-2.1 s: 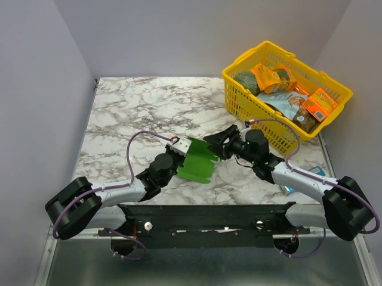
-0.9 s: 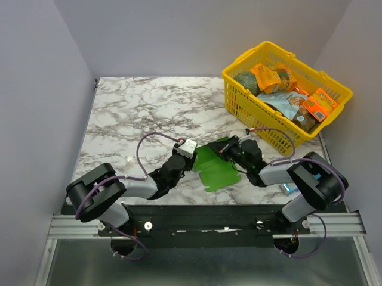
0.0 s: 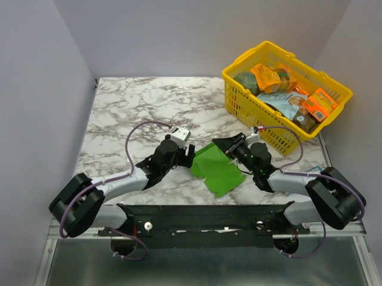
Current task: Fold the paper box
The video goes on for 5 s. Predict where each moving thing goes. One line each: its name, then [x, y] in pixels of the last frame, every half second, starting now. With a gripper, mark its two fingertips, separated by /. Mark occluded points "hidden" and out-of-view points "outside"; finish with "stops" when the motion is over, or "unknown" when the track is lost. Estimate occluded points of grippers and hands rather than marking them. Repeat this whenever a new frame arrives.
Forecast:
green paper box: [218, 168] [218, 168] [218, 168] [216, 163] [217, 166] [216, 163] [215, 161] [214, 165] stops
robot's left gripper: [181, 147]/[195, 153] [188, 155]/[197, 160] [192, 155]/[192, 155] [191, 148]/[191, 148] [193, 152]/[193, 152] [191, 156]/[191, 156] [188, 148]/[199, 164] [179, 149]/[195, 160] [159, 152]/[177, 156] [165, 160]/[180, 165] [173, 167]/[187, 174]
robot's right gripper: [213, 139]/[215, 141] [220, 138]/[224, 142] [219, 143]/[224, 149] [210, 141]/[215, 148] [208, 138]/[211, 145] [207, 142]/[207, 143] [206, 144]/[206, 144] [208, 147]/[208, 147] [201, 142]/[201, 142] [203, 148]/[203, 148] [202, 148]/[202, 148]

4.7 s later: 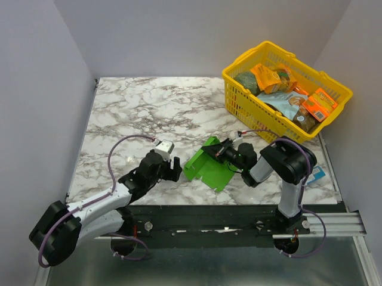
green paper box: [209, 165] [214, 164] [214, 163] [214, 163] [215, 163] stops
robot's left gripper: [167, 163]/[182, 168] [181, 166]/[194, 173] [181, 161]/[196, 170] [177, 156]/[192, 165] [181, 156]/[194, 165] [189, 158]/[202, 168] [186, 158]/[201, 169] [169, 172]/[186, 176] [181, 168]/[197, 174] [187, 166]/[202, 172] [193, 164]/[205, 169]

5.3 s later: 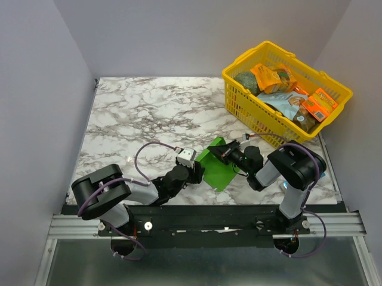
green paper box: [217, 164] [215, 164] [216, 167] [216, 169] [216, 170] [215, 170] [214, 169] [214, 169] [213, 169] [211, 168] [207, 168]
robot's left gripper: [193, 163]/[204, 167] [192, 159]/[200, 161] [194, 160]/[201, 163] [193, 162]/[200, 165] [194, 162]/[200, 164] [196, 162]/[199, 163] [195, 161]/[198, 162] [195, 160]/[197, 161] [194, 159]/[198, 161] [195, 158]/[196, 159] [188, 154]/[188, 154]
robot's right gripper: [208, 148]/[208, 148] [210, 148]/[210, 148] [213, 151]/[213, 151] [216, 156]/[216, 156] [216, 157]/[216, 157] [216, 157]/[216, 157] [216, 158]/[216, 158] [216, 158]/[216, 158] [215, 158]/[215, 158] [215, 159]/[215, 159] [215, 163]/[215, 163]

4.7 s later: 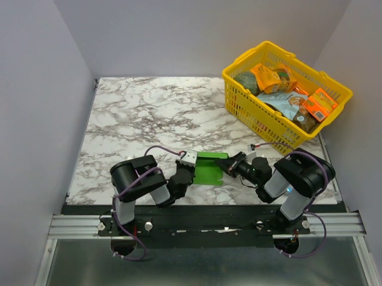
green paper box: [209, 168] [206, 168] [207, 172] [205, 177] [201, 182] [201, 183] [200, 183] [201, 182] [206, 189] [202, 188] [200, 188]
robot's left gripper: [191, 156]/[191, 156] [188, 156]/[188, 156] [196, 153]/[196, 153] [197, 161]/[198, 161] [194, 167]/[195, 167] [195, 168]/[195, 168] [194, 167]/[194, 167] [194, 165]/[195, 165] [201, 174]/[201, 174] [197, 175]/[197, 175] [196, 176]/[196, 176]
robot's right gripper: [215, 161]/[215, 161] [216, 161]/[216, 161] [224, 145]/[231, 143] [219, 164]/[228, 158] [209, 175]/[217, 166] [207, 178]/[213, 171] [211, 172]/[211, 172] [211, 171]/[211, 171] [208, 172]/[216, 164] [210, 181]/[216, 173] [212, 175]/[212, 175]

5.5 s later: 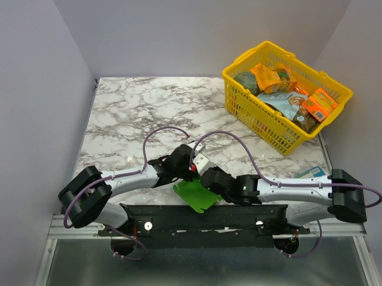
green paper box: [199, 187] [198, 185] [197, 182] [196, 180] [195, 179] [195, 177] [195, 177] [197, 176] [199, 179] [197, 178] [196, 177]
robot's left gripper: [195, 172]/[195, 172] [196, 169]/[196, 169] [192, 167]/[192, 167] [182, 162]/[186, 163] [176, 165]/[187, 169] [178, 160]/[188, 164] [187, 157]/[194, 161] [193, 158]/[193, 158] [191, 160]/[191, 160] [183, 159]/[183, 159] [182, 160]/[182, 160]
robot's right gripper: [211, 173]/[211, 173] [212, 172]/[212, 172] [208, 177]/[220, 167] [207, 170]/[222, 163] [207, 170]/[221, 165] [211, 169]/[224, 169] [209, 170]/[221, 171] [209, 170]/[221, 171] [206, 166]/[217, 168] [206, 162]/[216, 166] [204, 158]/[214, 163]

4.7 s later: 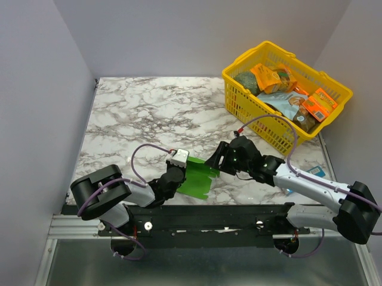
green paper box: [196, 177] [196, 177] [197, 177] [200, 181] [200, 182] [204, 181] [202, 175] [200, 170] [198, 167] stops
robot's left gripper: [182, 160]/[182, 160] [182, 159]/[182, 159] [183, 160]/[183, 160] [184, 167]/[184, 167] [184, 169]/[184, 169] [186, 169]/[186, 169] [188, 167]/[188, 167] [180, 156]/[180, 156] stops
robot's right gripper: [206, 162]/[216, 167] [205, 160]/[214, 165] [205, 161]/[214, 167] [205, 161]/[211, 166] [207, 164]/[209, 166] [210, 162]/[210, 162] [213, 157]/[213, 157] [217, 148]/[222, 153] [206, 162]/[212, 164] [210, 164]/[218, 166] [213, 164]/[220, 166]

